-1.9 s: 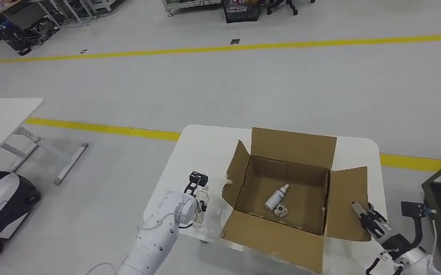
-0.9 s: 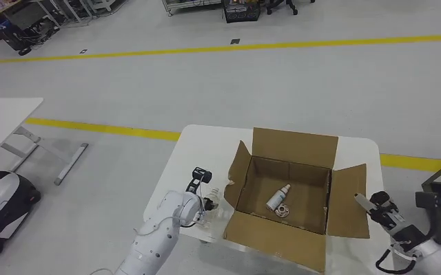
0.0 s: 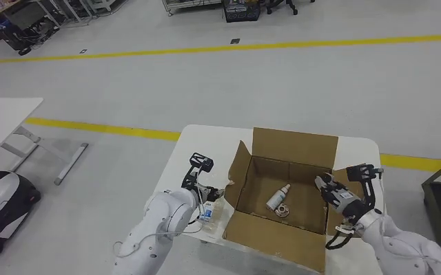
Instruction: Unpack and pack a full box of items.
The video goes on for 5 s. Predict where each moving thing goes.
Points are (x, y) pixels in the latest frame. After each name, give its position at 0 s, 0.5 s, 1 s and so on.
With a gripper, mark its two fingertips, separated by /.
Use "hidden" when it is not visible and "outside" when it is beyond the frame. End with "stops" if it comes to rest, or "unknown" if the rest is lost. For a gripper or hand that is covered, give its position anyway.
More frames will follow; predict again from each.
robot's left gripper: (193, 176)/(226, 193) (193, 176)/(226, 193) (189, 169)/(224, 184) stops
robot's right gripper: (313, 177)/(314, 177) (304, 176)/(304, 176) (286, 173)/(286, 173) (280, 173)/(281, 173) (273, 186)/(273, 186) (273, 191)/(274, 192) (265, 189)/(279, 198) (265, 191)/(282, 202) (264, 192)/(283, 205) (270, 195)/(274, 198) (270, 195)/(271, 195)

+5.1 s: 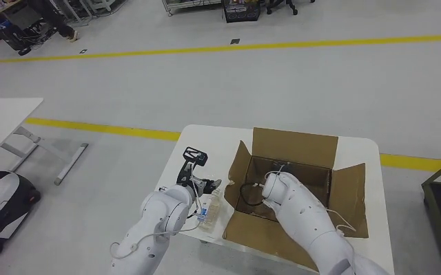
robot's right gripper: (269, 195)/(271, 195) (264, 193)/(281, 202) (267, 194)/(283, 203) (269, 194)/(286, 204) (272, 197)/(276, 199) (270, 193)/(271, 193) (271, 179)/(271, 179) (272, 177)/(273, 177) (287, 178)/(288, 178) stops

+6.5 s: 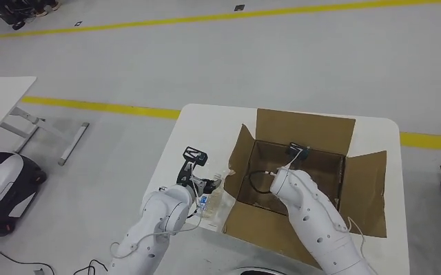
white spray bottle: hidden hidden hidden hidden hidden (313, 175) (316, 172) (342, 180) (381, 197) (421, 214) (407, 232)
robot's right gripper: (279, 173)/(292, 180) (275, 179)/(288, 185) (271, 180)/(285, 187) (272, 180)/(283, 186) (268, 170)/(280, 175) (295, 168)/(309, 173) (305, 167)/(320, 173) (346, 148)/(363, 154) (406, 166)/(426, 174) (407, 207)/(428, 214) (385, 243)/(405, 248)

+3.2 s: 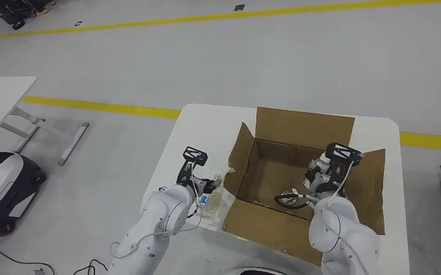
white spray bottle: (318, 170) (357, 187) (397, 204) (415, 221) (401, 239) (387, 251) (376, 252) stops
robot's right gripper: (309, 162)/(324, 167) (375, 153)/(394, 160) (417, 179)/(438, 187) (394, 226)/(415, 232) (382, 244)/(401, 249) (372, 246)/(390, 250) (367, 243)/(385, 247) (364, 243)/(382, 246) (358, 240)/(387, 245) (393, 234)/(408, 237) (420, 191)/(421, 191)

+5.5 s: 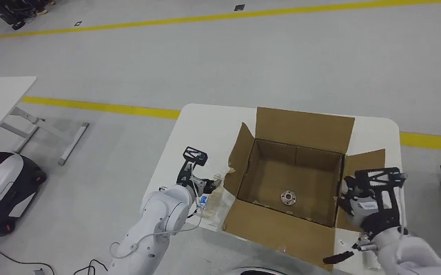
round metal flange: (289, 198) (289, 198) (289, 198) (289, 198) hidden hidden hidden hidden hidden hidden (302, 173)
robot's right gripper: (339, 181)/(339, 181) (311, 195)/(311, 195) (311, 194)/(312, 194) (291, 187)/(291, 187) (287, 191)/(291, 190) (282, 197)/(299, 191) (280, 196)/(295, 190) (279, 198)/(294, 192) (280, 198)/(293, 193) (283, 197)/(289, 194) (287, 180)/(294, 178)

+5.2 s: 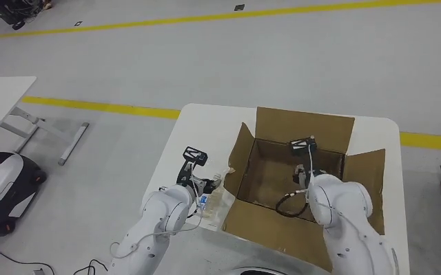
round metal flange: (302, 173) (316, 167) (325, 163) (366, 160) (407, 177) (407, 199) (397, 222) (390, 226) (387, 227) stops
robot's right gripper: (297, 171)/(304, 170) (311, 165)/(319, 164) (315, 158)/(324, 157) (364, 156)/(375, 157) (406, 172)/(417, 175) (417, 197)/(427, 201) (393, 221)/(403, 224) (386, 222)/(395, 225) (382, 222)/(392, 226) (387, 207)/(411, 216) outside

